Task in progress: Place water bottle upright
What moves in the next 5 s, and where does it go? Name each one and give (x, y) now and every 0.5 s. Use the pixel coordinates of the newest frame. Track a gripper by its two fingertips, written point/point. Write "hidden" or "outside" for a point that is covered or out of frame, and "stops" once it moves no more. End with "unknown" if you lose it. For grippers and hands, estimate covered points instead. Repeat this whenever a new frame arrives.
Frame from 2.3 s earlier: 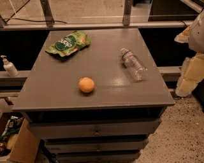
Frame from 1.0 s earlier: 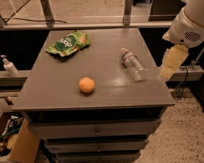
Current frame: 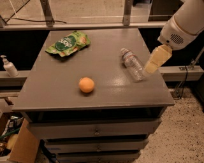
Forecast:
clear plastic water bottle: (134, 65) (134, 65) (134, 65) (134, 65) (134, 65) (134, 65) (134, 65) (134, 65) (134, 65) (139, 62) (141, 59)
robot gripper with yellow fingers: (145, 74)/(158, 39) (137, 69)/(156, 41) (128, 63)/(153, 43) (125, 60)/(154, 46) (121, 57)/(153, 47) (113, 56)/(146, 47) (110, 56)/(143, 47) (114, 58)/(146, 50) (119, 59)/(148, 52) (126, 58)/(141, 53) (127, 53)/(142, 49)

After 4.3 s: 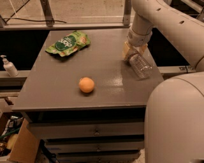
clear plastic water bottle: (138, 63) (140, 60) (141, 55) (140, 49) (136, 45) (134, 44) (133, 43) (131, 41) (126, 37) (125, 37) (123, 38)
robot gripper with yellow fingers: (125, 59)/(141, 54) (127, 55)/(142, 50) (127, 48)/(141, 44) (126, 41)/(138, 38) (122, 37)/(132, 33) (120, 36)/(129, 31) (120, 35)/(128, 29) (120, 32)/(126, 26) (117, 28)/(122, 23) (116, 29)/(122, 23) (116, 29)/(122, 23)

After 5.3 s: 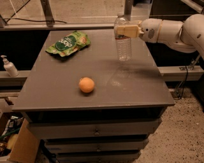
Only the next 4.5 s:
clear plastic water bottle: (123, 38) (122, 39) (121, 40) (120, 41) (120, 42) (120, 43) stops
robot gripper with yellow fingers: (116, 30)/(121, 23) (115, 31)/(122, 24) (115, 33)/(122, 25) (115, 34)/(122, 27) (115, 36)/(122, 28) (114, 38)/(122, 30) (114, 39)/(122, 31) (114, 40)/(122, 31) (114, 40)/(122, 31) (117, 49)/(126, 27)

